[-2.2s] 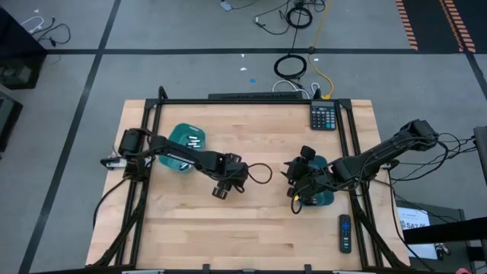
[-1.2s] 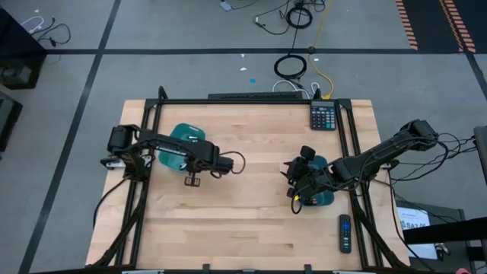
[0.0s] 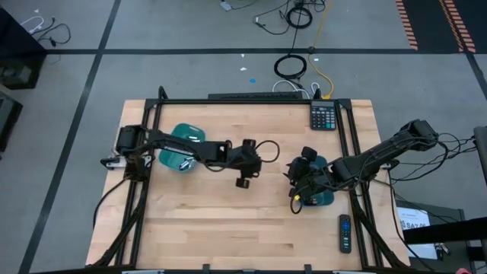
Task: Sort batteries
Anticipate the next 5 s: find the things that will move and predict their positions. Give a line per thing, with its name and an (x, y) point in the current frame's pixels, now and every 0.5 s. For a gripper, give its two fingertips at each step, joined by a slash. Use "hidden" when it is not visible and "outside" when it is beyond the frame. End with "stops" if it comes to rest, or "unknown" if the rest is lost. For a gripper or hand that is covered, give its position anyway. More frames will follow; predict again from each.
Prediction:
robot's left gripper: (259, 161)/(258, 169) (279, 167)/(279, 178) (286, 167)/(287, 177) (289, 163)/(291, 178) (291, 161)/(293, 176) (291, 166)/(292, 180) (291, 173)/(290, 187) (293, 181)/(290, 195) (270, 179)/(267, 194) (235, 174)/(236, 190) (225, 171)/(228, 187)
robot's right gripper: (283, 173)/(286, 165) (286, 172)/(289, 164) (293, 170)/(295, 162) (292, 170)/(295, 162) (292, 171)/(294, 163) (292, 171)/(295, 163) (292, 171)/(295, 163) (292, 171)/(295, 163) (281, 175)/(283, 168) (277, 180)/(279, 172) (285, 184)/(285, 174)

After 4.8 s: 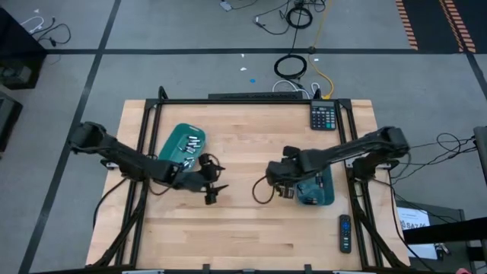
robot's left gripper: (227, 169)/(230, 185) (226, 172)/(229, 188) (225, 172)/(228, 188) (223, 172)/(227, 188) (222, 169)/(226, 185) (234, 169)/(239, 186) (237, 167)/(241, 178) (239, 172)/(239, 174) (227, 167)/(227, 168) (188, 148)/(191, 151) (189, 144)/(196, 151)
robot's right gripper: (280, 177)/(281, 170) (293, 187)/(292, 175) (293, 186)/(292, 179) (287, 183)/(287, 182) (260, 173)/(260, 173) (230, 168)/(230, 168) (232, 176)/(232, 176) (233, 175)/(233, 173) (245, 179)/(246, 169) (261, 179)/(263, 171) (265, 172)/(267, 164)

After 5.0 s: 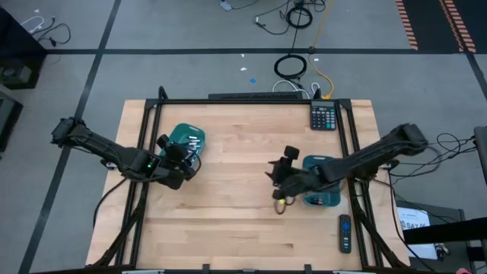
robot's right gripper: (265, 172)/(267, 164) (283, 147)/(284, 143) (297, 129)/(297, 128) (306, 126)/(306, 126) (308, 129)/(308, 129) (307, 129)/(307, 129) (309, 125)/(309, 125) stops

